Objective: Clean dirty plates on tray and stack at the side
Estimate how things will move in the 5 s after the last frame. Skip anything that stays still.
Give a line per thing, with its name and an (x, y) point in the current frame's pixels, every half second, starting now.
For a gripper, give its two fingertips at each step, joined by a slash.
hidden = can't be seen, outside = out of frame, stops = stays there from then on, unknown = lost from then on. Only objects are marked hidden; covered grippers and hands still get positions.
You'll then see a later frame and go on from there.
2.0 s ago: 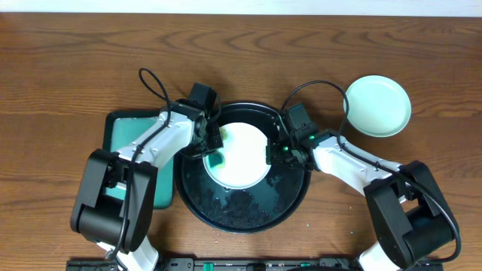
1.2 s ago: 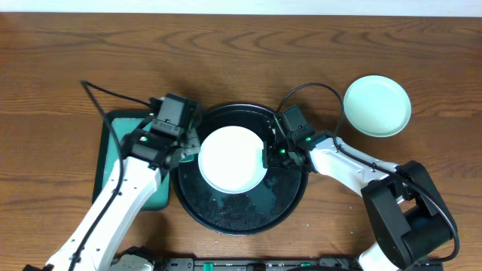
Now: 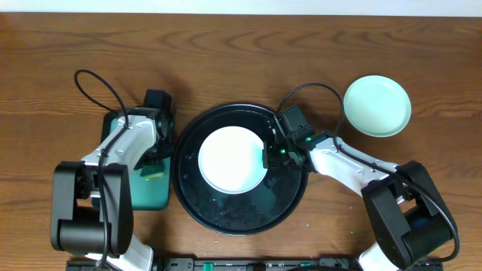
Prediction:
white plate: (233, 160) (233, 160) (224, 163) (233, 144) (271, 168) (250, 178) (247, 166) (251, 150) (253, 134) (252, 121) (255, 117)
robot's left gripper: (137, 163)/(154, 155) (131, 152)/(157, 135) (148, 163)/(174, 146) (149, 166)/(175, 149) (150, 167)/(176, 150) (150, 167)/(176, 151) (150, 173)/(176, 155) stops
robot's right gripper: (265, 159)/(265, 159) (264, 159)/(264, 159) (255, 165)/(255, 165) (259, 139)/(259, 139) (312, 175)/(312, 175) (283, 189)/(283, 189) (262, 155)/(262, 155) (273, 142)/(273, 142) (287, 135)/(287, 135) (289, 108)/(289, 108) (282, 105)/(282, 105)

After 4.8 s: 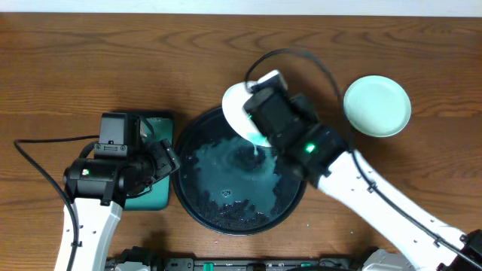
white plate: (255, 114) (255, 120) (258, 119) (236, 141) (222, 155) (251, 135) (287, 127) (360, 112) (387, 106) (382, 105) (377, 105)
robot's right gripper: (289, 102)/(289, 102) (275, 114)/(275, 114) (276, 115)/(276, 115) (275, 115)/(275, 115) (254, 131)/(254, 131) (248, 138)/(248, 138) (311, 114)/(311, 114) (398, 114)/(398, 114) (419, 120)/(419, 120) (408, 120)/(409, 121) (380, 105)/(385, 108)

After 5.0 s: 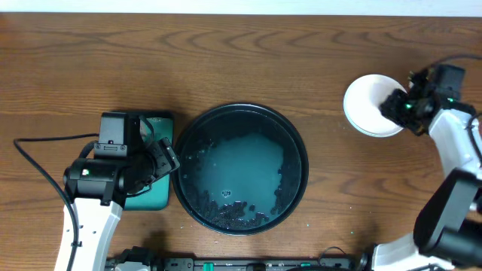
robot's left gripper: (150, 171)/(176, 155) (126, 146)/(158, 134) (95, 209)/(131, 197) (85, 222)/(122, 209) stops
robot's right gripper: (380, 105)/(385, 108) (345, 83)/(370, 82) (330, 90)/(369, 82) (330, 93)/(369, 85) (329, 100)/(368, 92) (328, 100)/(366, 93) (327, 101)/(365, 94) (331, 107)/(371, 97) (334, 156)/(377, 142) (331, 157)/(372, 144) (330, 157)/(371, 144)

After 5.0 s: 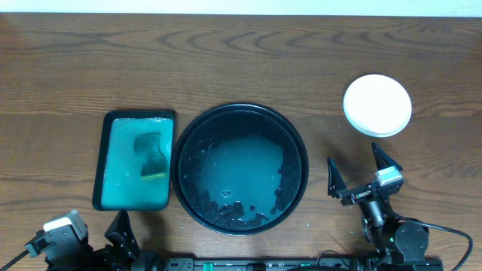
robot's left gripper: (87, 224)/(124, 211) (87, 224)/(124, 211) (87, 224)/(124, 211) (87, 224)/(124, 211) (87, 224)/(124, 211) (86, 221)/(123, 209) (104, 174)/(135, 164) (120, 165)/(146, 155) (119, 160)/(145, 151) stops

